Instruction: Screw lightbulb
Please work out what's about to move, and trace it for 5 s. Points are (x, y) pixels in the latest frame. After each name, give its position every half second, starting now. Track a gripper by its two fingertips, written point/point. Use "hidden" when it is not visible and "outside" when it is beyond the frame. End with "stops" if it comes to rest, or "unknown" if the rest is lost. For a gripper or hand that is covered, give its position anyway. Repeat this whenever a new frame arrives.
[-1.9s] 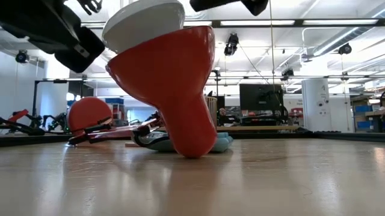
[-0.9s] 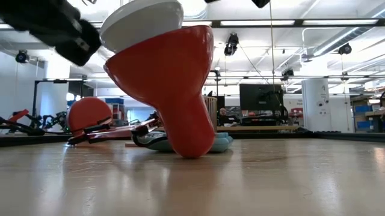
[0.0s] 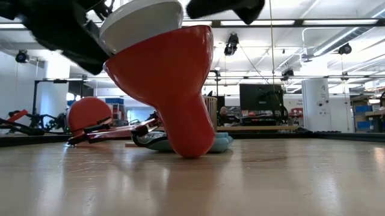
white light bulb: (149, 39) (149, 39) (148, 38) (145, 37) (143, 36) (143, 36) (136, 26) (127, 26) (126, 26) stops
red desk lamp: (155, 89) (155, 89) (153, 89) (152, 88) (150, 88) (150, 88) (139, 85) (137, 84) stops
left gripper: (108, 61)/(120, 55) (98, 56)/(111, 48) (115, 61)/(126, 51) (109, 53)/(122, 44) (107, 51)/(121, 42) (111, 60)/(125, 48) (96, 61)/(112, 48) (87, 60)/(105, 48) (87, 58)/(104, 48) stops
right gripper: (188, 12)/(197, 15) (202, 0)/(214, 0) (171, 0)/(183, 0) (183, 0)/(195, 0) (177, 2)/(191, 4) (147, 6)/(165, 14) (179, 1)/(189, 2) (183, 0)/(196, 0) (180, 0)/(193, 0) (177, 0)/(191, 0) (167, 3)/(183, 5)

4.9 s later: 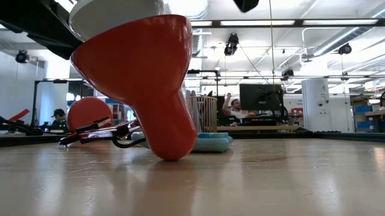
white light bulb: (123, 25) (123, 25) (139, 46) (152, 50) (152, 50) (152, 50) (152, 50) (152, 50) (153, 50) stops
red desk lamp: (134, 83) (134, 83) (141, 95) (150, 97) (150, 97) (150, 97) (150, 97) (150, 97) (151, 97) (153, 97) (156, 97)
left gripper: (86, 55)/(102, 47) (84, 59)/(100, 48) (65, 62)/(82, 47) (75, 63)/(85, 44) (90, 62)/(102, 46) (106, 61)/(118, 47) (122, 61)/(135, 48) (124, 61)/(134, 52) (124, 60)/(133, 52) (122, 56)/(133, 49) (119, 51)/(132, 45)
right gripper: (174, 0)/(189, 0) (136, 17)/(156, 27) (161, 60)/(171, 61) (207, 50)/(213, 52) (182, 43)/(193, 47) (158, 36)/(173, 41) (133, 29)/(153, 36) (141, 27)/(159, 35) (148, 26)/(163, 33) (151, 24)/(165, 31) (154, 22)/(167, 29)

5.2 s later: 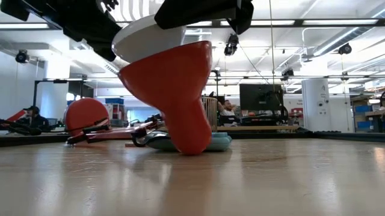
white light bulb: (156, 51) (161, 50) (161, 50) (158, 48) (144, 38) (140, 35) (139, 34) (137, 29) (132, 29) stops
red desk lamp: (156, 97) (158, 97) (157, 97) (155, 96) (145, 91) (143, 89) (142, 89) (138, 87) stops
left gripper: (119, 49)/(132, 43) (118, 49)/(131, 42) (121, 55)/(133, 46) (127, 62)/(139, 49) (115, 59)/(129, 45) (107, 55)/(123, 42) (106, 56)/(121, 43) (97, 60)/(114, 46) (100, 54)/(115, 40) (96, 58)/(112, 44) (86, 59)/(102, 50)
right gripper: (156, 22)/(168, 28) (171, 22)/(180, 27) (168, 7)/(178, 13) (172, 10)/(182, 16) (184, 9)/(193, 12) (173, 2)/(187, 3) (149, 7)/(165, 14) (177, 2)/(187, 3) (166, 0)/(181, 1) (156, 0)/(170, 6) (163, 0)/(176, 3)

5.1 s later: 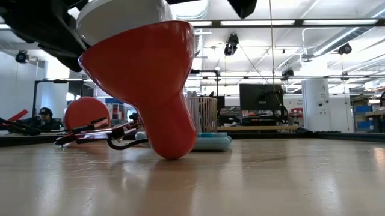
white light bulb: (130, 29) (130, 29) (130, 29) (128, 29) (129, 29) (104, 28) (90, 28) stops
red desk lamp: (136, 87) (136, 87) (136, 87) (136, 87) (138, 87) (130, 84) (125, 82) stops
left gripper: (84, 59)/(100, 51) (94, 54)/(110, 42) (88, 58)/(105, 48) (79, 49)/(95, 46) (95, 52)/(109, 39) (75, 53)/(94, 39) (56, 48)/(79, 34) (37, 34)/(63, 29) (16, 23)/(50, 47) (31, 94)/(64, 67) (0, 69)/(10, 72)
right gripper: (165, 0)/(177, 2) (133, 9)/(152, 18) (147, 6)/(164, 13) (176, 0)/(190, 2) (137, 2)/(156, 10) (156, 1)/(172, 4) (164, 2)/(178, 3) (154, 6)/(167, 10) (144, 4)/(160, 17) (139, 6)/(152, 18) (135, 4)/(153, 17)

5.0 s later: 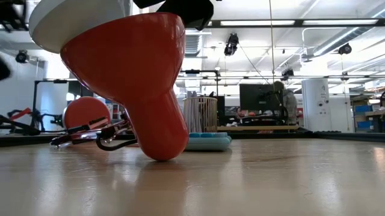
white light bulb: (92, 29) (92, 29) (95, 26) (98, 18) (100, 9) (102, 1) hidden hidden hidden hidden (220, 5)
left gripper: (0, 69)/(10, 72) (35, 86)/(43, 80) (73, 76)/(79, 67) (79, 60)/(84, 51) (74, 47)/(80, 40) (71, 37)/(76, 31) outside outside outside outside outside
right gripper: (135, 4)/(153, 17) (138, 0)/(150, 16) (130, 1)/(141, 16) (124, 1)/(135, 14) (124, 1)/(135, 8) (123, 0)/(135, 4) outside outside outside outside (218, 10)/(229, 7)

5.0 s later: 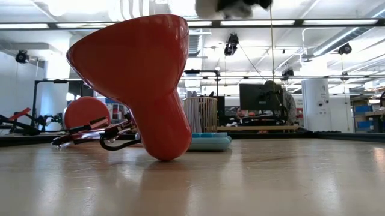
white light bulb: (220, 5) (250, 86) (286, 114) (305, 123) (308, 125) (310, 126) stops
left gripper: outside outside outside outside outside outside outside (146, 13)/(150, 8) (175, 3)/(178, 1) outside outside
right gripper: (218, 10)/(229, 7) (250, 94)/(265, 87) (287, 123)/(301, 118) (304, 132)/(318, 128) (303, 130)/(319, 128) (300, 124)/(319, 122) (267, 88)/(282, 92) (256, 98)/(265, 98) (258, 53)/(262, 56) (256, 29)/(259, 33) outside

